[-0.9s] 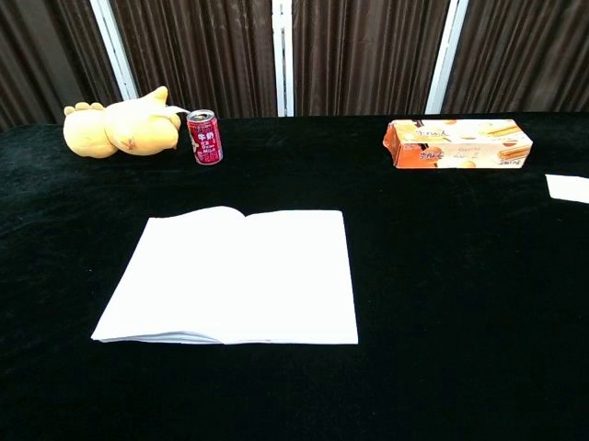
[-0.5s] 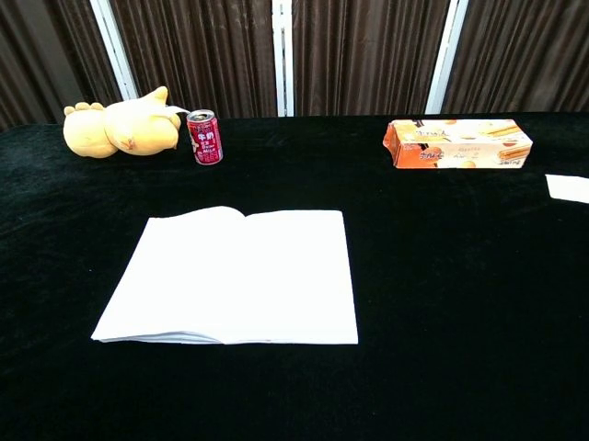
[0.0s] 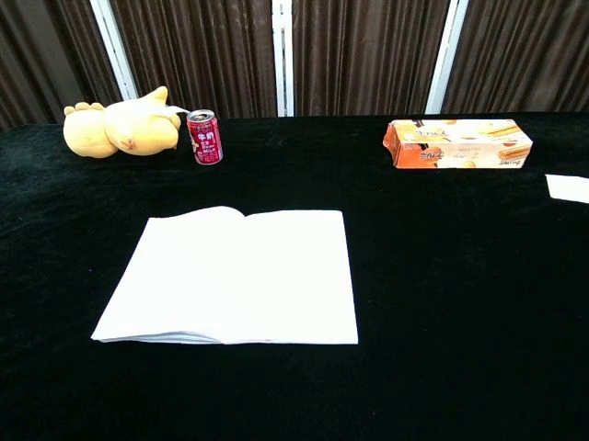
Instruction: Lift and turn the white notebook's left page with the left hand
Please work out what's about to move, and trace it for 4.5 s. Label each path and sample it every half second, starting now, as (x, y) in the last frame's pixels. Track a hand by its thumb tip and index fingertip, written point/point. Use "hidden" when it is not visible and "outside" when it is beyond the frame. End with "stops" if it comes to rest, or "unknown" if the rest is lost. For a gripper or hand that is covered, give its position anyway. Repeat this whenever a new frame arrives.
white notebook: (235, 277) (235, 277) (235, 277) (235, 277) (235, 277) (234, 272) (236, 266) (253, 262) (274, 266) (289, 276)
left robot hand: outside outside (34, 289)/(89, 186) (107, 333)/(164, 232) (124, 350)/(182, 254) (140, 324)/(190, 245) (149, 298)/(200, 224) (181, 255)/(239, 168) (221, 233)/(282, 137) (254, 238)/(312, 139)

